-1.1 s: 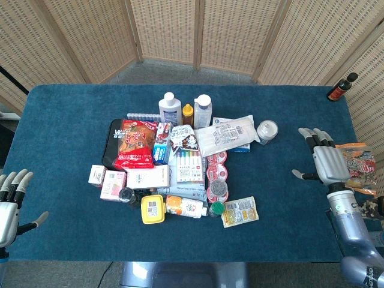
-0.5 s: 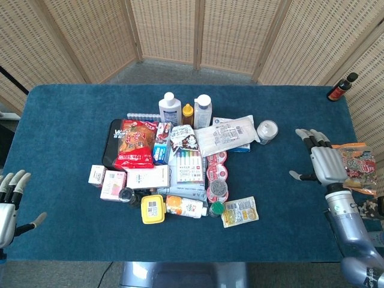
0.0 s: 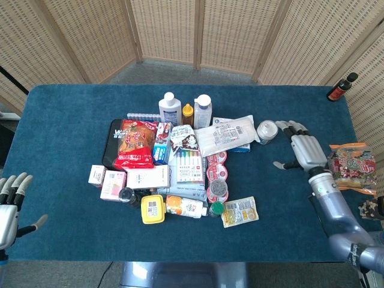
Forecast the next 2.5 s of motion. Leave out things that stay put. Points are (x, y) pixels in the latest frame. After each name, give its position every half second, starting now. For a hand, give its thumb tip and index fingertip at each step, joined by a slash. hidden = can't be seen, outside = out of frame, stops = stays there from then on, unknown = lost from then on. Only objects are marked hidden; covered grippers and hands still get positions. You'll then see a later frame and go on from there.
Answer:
left robot hand: (47, 215)/(32, 176) (47, 217)/(32, 177) (46, 216)/(31, 177) (45, 217)/(29, 177) (42, 218)/(25, 179) (45, 217)/(29, 178)
right robot hand: (274, 163)/(276, 122) (261, 153)/(259, 116) (261, 147)/(258, 112) (265, 144)/(262, 116) (266, 143)/(262, 126) (274, 138)/(268, 122)

